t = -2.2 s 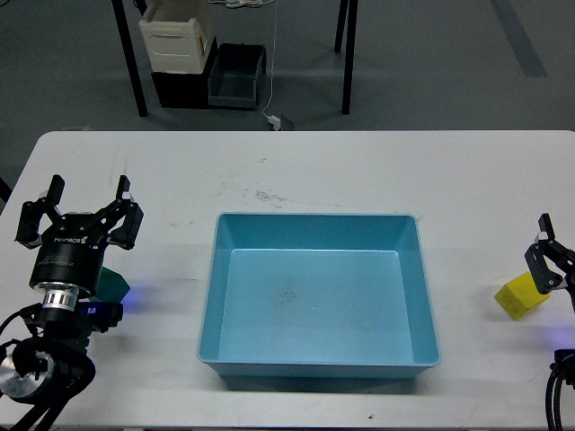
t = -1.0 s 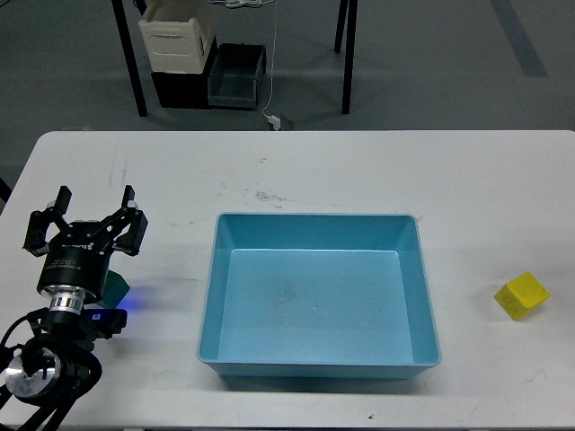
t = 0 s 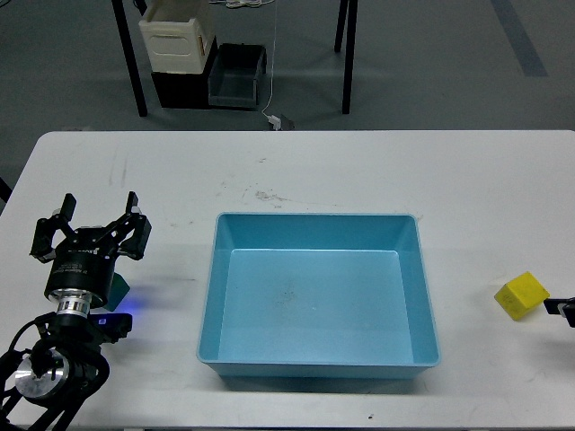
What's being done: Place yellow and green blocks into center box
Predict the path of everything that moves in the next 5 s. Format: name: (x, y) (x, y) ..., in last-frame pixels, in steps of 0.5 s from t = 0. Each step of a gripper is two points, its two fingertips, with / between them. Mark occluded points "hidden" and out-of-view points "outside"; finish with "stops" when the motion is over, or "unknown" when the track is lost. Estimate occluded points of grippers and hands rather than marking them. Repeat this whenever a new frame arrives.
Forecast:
yellow block: (522, 295) (522, 295) (522, 295) (522, 295) (522, 295) (522, 296) (448, 238) (367, 226) (349, 287) (349, 303) (349, 303)
left gripper: (70, 195)/(132, 193) (70, 197)/(131, 195) (69, 200)/(130, 197) (68, 202)/(129, 198) (68, 202)/(129, 198) (70, 201)/(131, 198) (64, 194)/(125, 189) (51, 185)/(113, 178) (25, 166)/(90, 157) (0, 136)/(66, 130) outside
right gripper: (545, 305)/(573, 277) (531, 305)/(566, 278) (518, 303)/(554, 278) (506, 301)/(542, 277) (499, 301)/(532, 280) (500, 302)/(528, 284) (431, 251)/(455, 224) (355, 246)/(373, 211) (331, 300)/(345, 264) (331, 272)/(345, 229) (386, 173)/(407, 127)

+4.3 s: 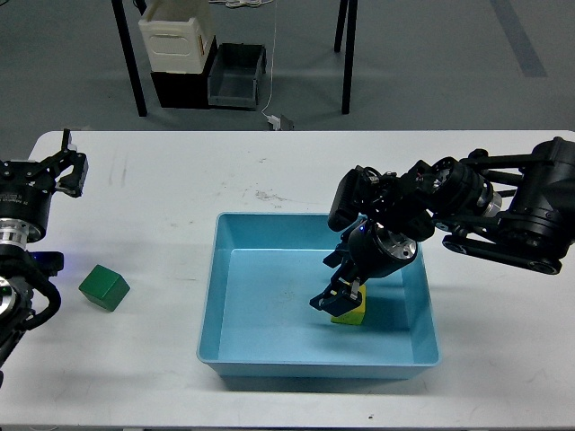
green block: (104, 287) (104, 287) (104, 287) (104, 287) (104, 287) (104, 287) (104, 287) (104, 287) (111, 289) (111, 289) (110, 272)
left gripper: (0, 136)/(66, 130) outside outside (125, 10)/(146, 19) (145, 166)/(177, 207) (125, 229)/(151, 272) (74, 256)/(102, 298) (88, 261)/(117, 301) (105, 265)/(134, 301) (103, 272)/(128, 303) (105, 256)/(125, 276)
right gripper: (314, 304)/(326, 261) (368, 204)/(388, 159) (423, 105)/(450, 57) (490, 89)/(538, 42) (543, 154)/(573, 145) (557, 180)/(573, 176) (554, 188)/(573, 184) stops

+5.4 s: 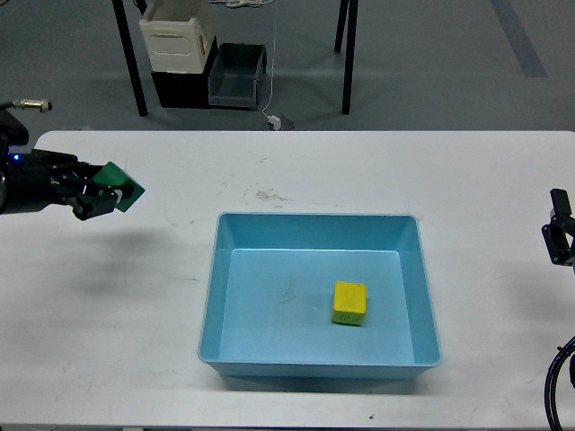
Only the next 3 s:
green block: (118, 187) (190, 224) (261, 260) (284, 285) (282, 295) stops
left gripper: (110, 171)/(132, 189) (187, 207)/(203, 231) (264, 242)/(273, 272) (297, 240)/(312, 277) (291, 203)/(322, 233) (204, 178)/(250, 203) (116, 152)/(177, 173)
right gripper: (557, 190)/(573, 186) (555, 192)/(573, 188) (552, 194)/(573, 190) (546, 196)/(573, 191) (538, 197)/(573, 194) (525, 206)/(573, 203) (512, 215)/(573, 212)

